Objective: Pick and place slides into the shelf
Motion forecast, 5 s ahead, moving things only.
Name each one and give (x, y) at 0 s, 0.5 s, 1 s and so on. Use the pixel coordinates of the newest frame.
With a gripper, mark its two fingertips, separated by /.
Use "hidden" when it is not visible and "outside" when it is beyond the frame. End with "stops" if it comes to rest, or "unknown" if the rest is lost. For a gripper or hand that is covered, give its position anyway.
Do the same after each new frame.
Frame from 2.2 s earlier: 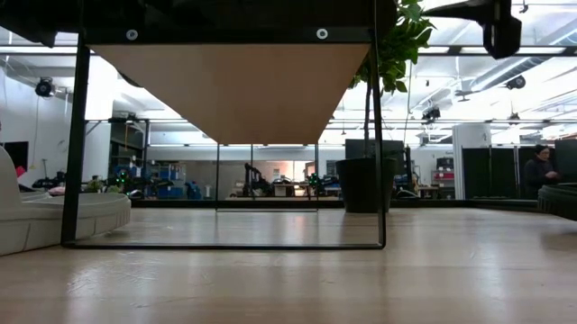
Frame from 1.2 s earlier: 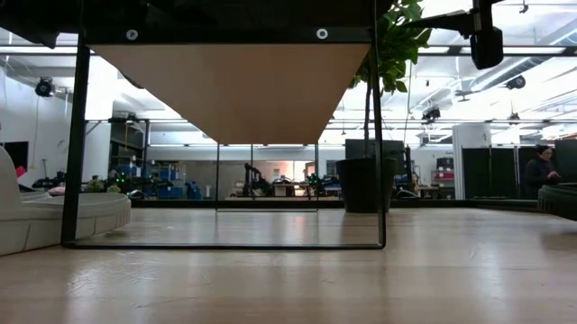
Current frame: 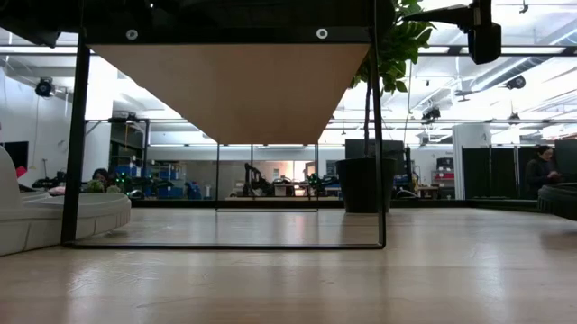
black slide sandal: (266, 13) (275, 9) (283, 8) (288, 7) (288, 7) (288, 6) (293, 5) (299, 3) (305, 2) hidden hidden
robot's left gripper: (225, 2)/(224, 7) outside/(231, 5) (243, 3)/(243, 9) (247, 1)/(247, 7) outside/(245, 8) outside/(245, 9) (243, 13)/(244, 27) (242, 19)/(242, 33) (241, 17)/(242, 39) (235, 29)/(237, 51) (214, 42)/(217, 64)
robot's right gripper: outside/(403, 16) outside/(397, 26) outside/(396, 23) (390, 12)/(393, 24) (387, 24)/(389, 29) (390, 15)/(391, 20) (389, 4)/(390, 9) (389, 0)/(389, 5) outside/(390, 1) outside outside

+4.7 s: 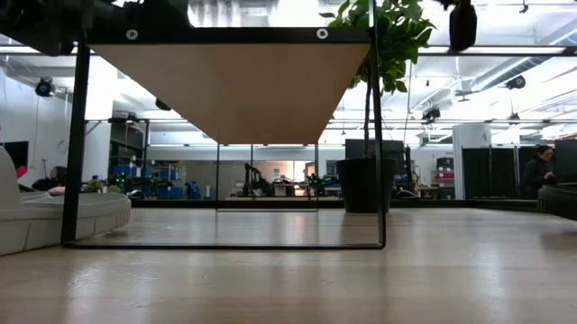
black slide sandal: hidden hidden hidden (261, 3) (266, 7) (269, 13) (271, 19) (272, 23) stops
robot's left gripper: (226, 37)/(228, 60) (207, 42)/(210, 64) (187, 4)/(198, 20) stops
robot's right gripper: outside outside outside outside/(371, 4) (374, 8)/(375, 15) (378, 21)/(379, 28) (384, 36)/(385, 42) (387, 44)/(389, 50) (388, 61)/(390, 67) (386, 48)/(393, 76) (385, 39)/(395, 76)

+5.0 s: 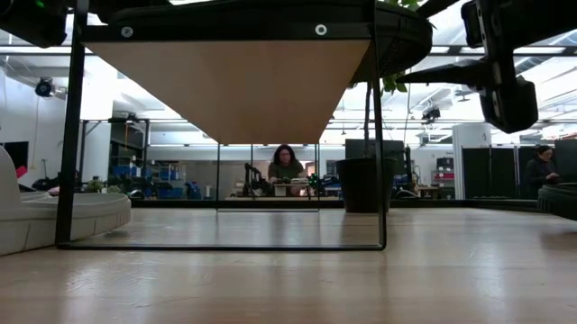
robot's right gripper: (385, 39)/(395, 76) (388, 36)/(396, 71) (390, 24)/(398, 59) (398, 49)/(408, 80) (403, 34)/(412, 65) (405, 24)/(414, 55) outside outside outside outside outside

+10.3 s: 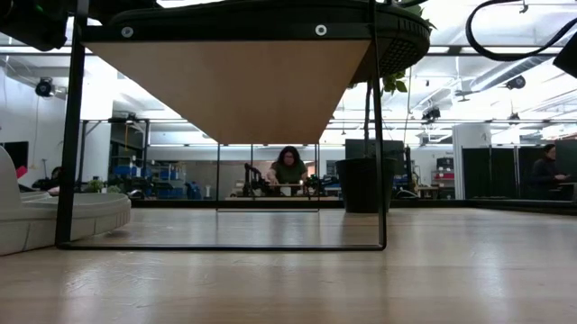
black slide sandal: hidden (571, 86) (545, 24) (539, 2) hidden hidden hidden hidden hidden hidden hidden
robot's left gripper: (190, 10)/(203, 23) (190, 11)/(203, 23) (190, 11)/(203, 23) (190, 11)/(203, 23) (192, 6)/(206, 17) outside outside outside outside outside outside

